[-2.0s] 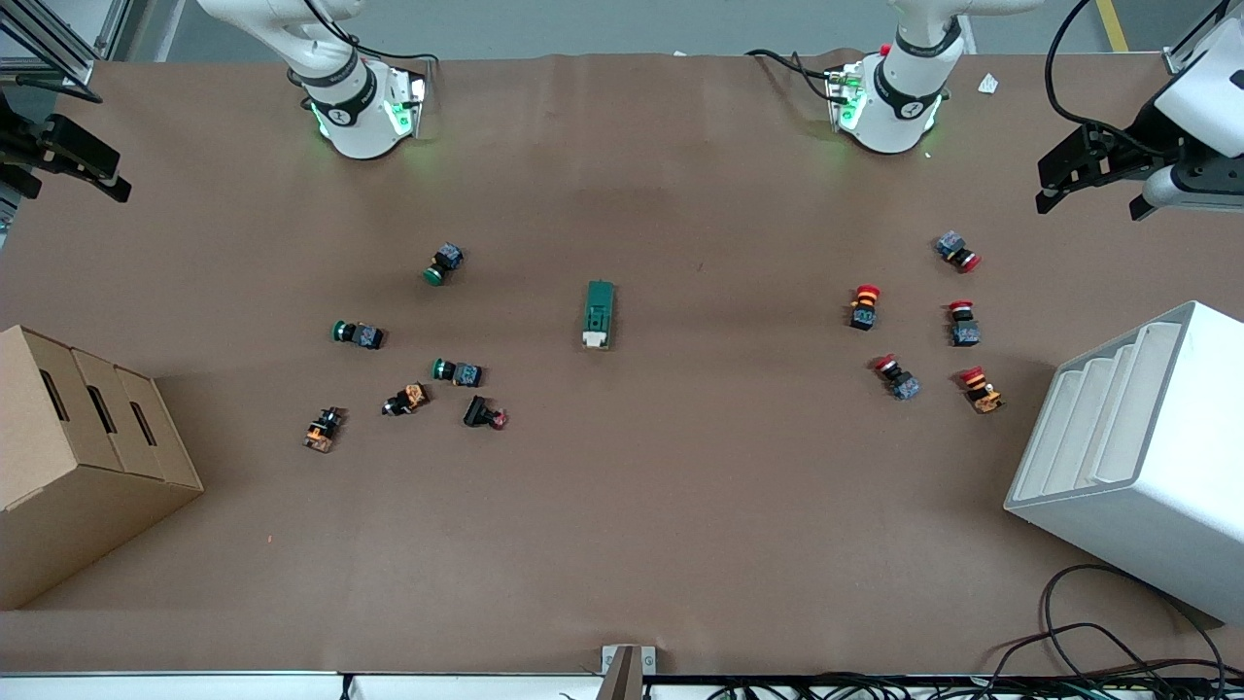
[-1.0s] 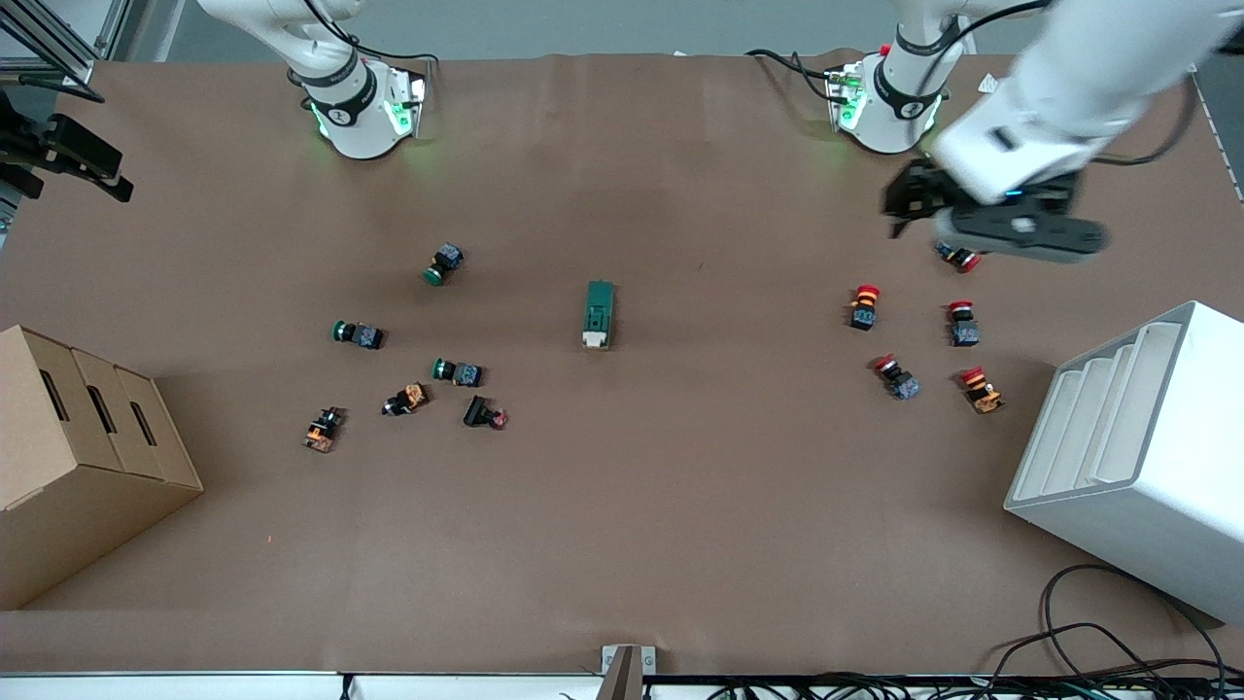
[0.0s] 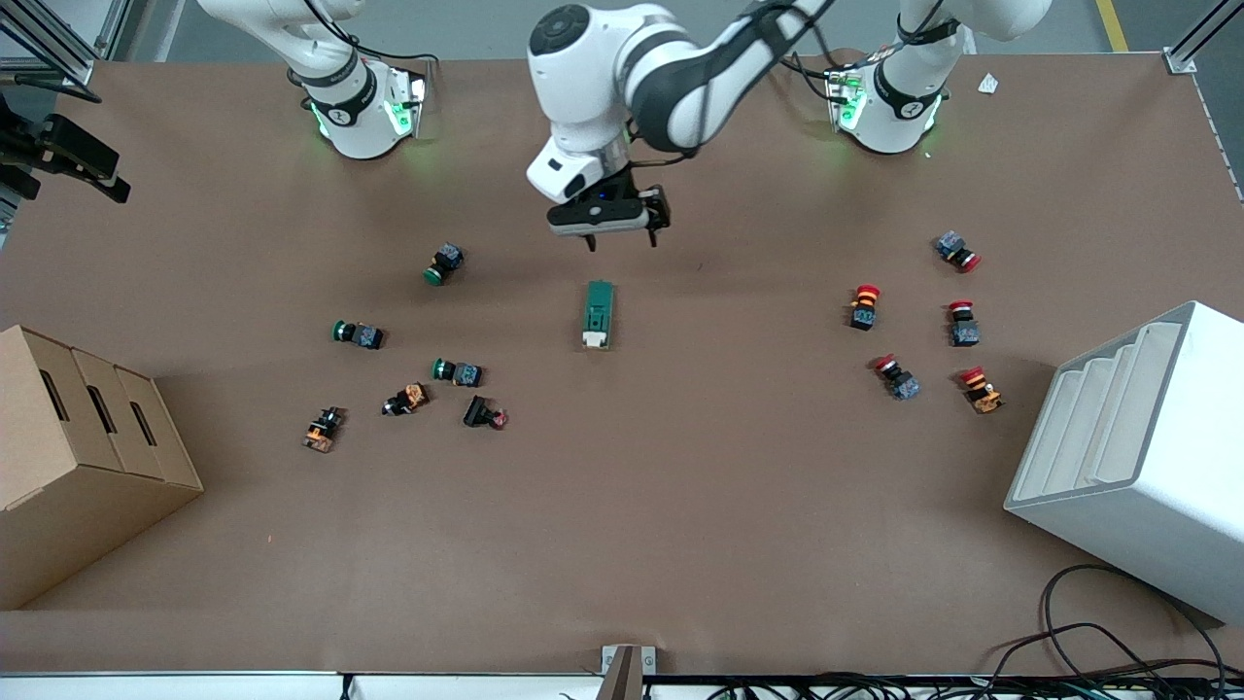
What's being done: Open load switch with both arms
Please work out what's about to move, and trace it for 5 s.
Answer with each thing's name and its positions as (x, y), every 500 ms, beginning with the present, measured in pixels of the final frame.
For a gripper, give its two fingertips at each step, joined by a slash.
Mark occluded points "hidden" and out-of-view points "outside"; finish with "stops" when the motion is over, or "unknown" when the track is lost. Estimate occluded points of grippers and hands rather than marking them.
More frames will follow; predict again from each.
robot's left gripper: (594, 249)/(651, 244) (564, 261)/(614, 253) (562, 275)/(610, 270) (570, 286)/(617, 287) (574, 294)/(622, 296) (580, 300)/(628, 301) stops
robot's right gripper: (40, 192)/(125, 195) (65, 214)/(145, 218) (140, 261)/(210, 278) (315, 283)/(365, 323) (445, 307)/(474, 360) (524, 298)/(541, 352) (574, 298)/(586, 349) (583, 295)/(595, 344) (583, 300)/(594, 348) (583, 300)/(594, 348) (582, 287)/(595, 336)

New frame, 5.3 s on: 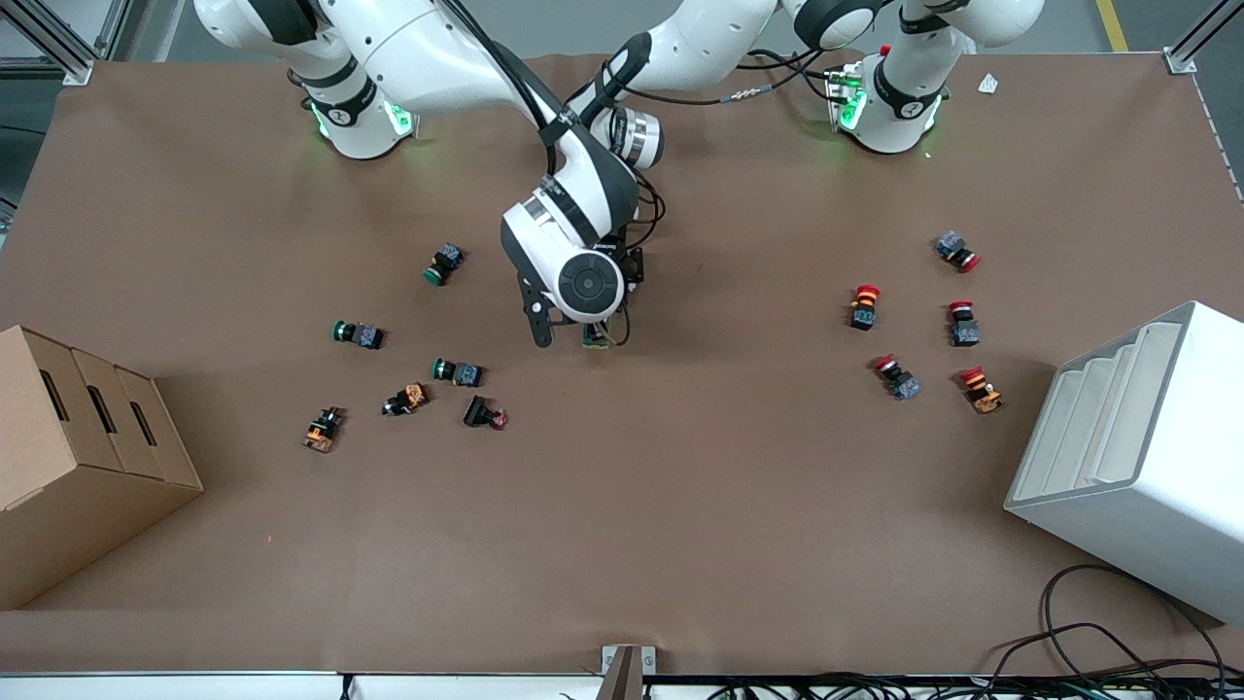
white lever of the green load switch: (595, 321) hidden hidden hidden hidden (597, 296) stops
robot's left gripper: (578, 304)/(625, 307) (578, 304)/(625, 307) (578, 304)/(625, 307) (578, 304)/(625, 307) (578, 304)/(625, 307) (578, 304)/(625, 307) (578, 304)/(625, 307) (578, 301)/(625, 301) (563, 284)/(611, 278) (565, 276)/(616, 261) (593, 279)/(654, 267)
robot's right gripper: (581, 272)/(595, 320) (578, 251)/(593, 299) (579, 244)/(594, 292) (577, 245)/(591, 292) (576, 252)/(591, 299) (510, 305)/(534, 353) (347, 359)/(395, 397) (208, 389)/(268, 411) (121, 366)/(190, 376) (119, 349)/(193, 357) (108, 337)/(183, 345)

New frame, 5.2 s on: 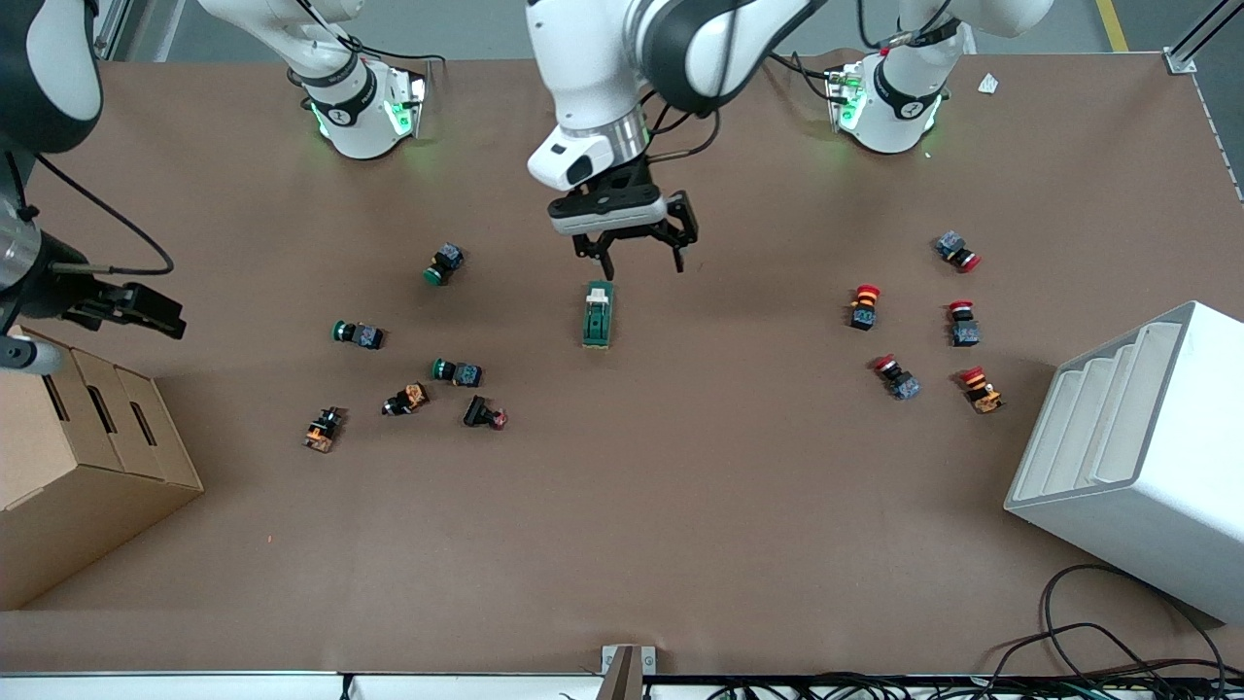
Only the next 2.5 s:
robot's left gripper: (614, 277)/(679, 270) (687, 267)/(763, 267) (772, 289)/(853, 289) (880, 289)/(967, 283) (1004, 248)/(1095, 249) (1026, 205)/(1114, 206)
robot's right gripper: (101, 323)/(178, 330) (87, 292)/(168, 299) (56, 266)/(139, 275) (64, 250)/(146, 258) (102, 244)/(183, 248) (96, 219)/(177, 224)

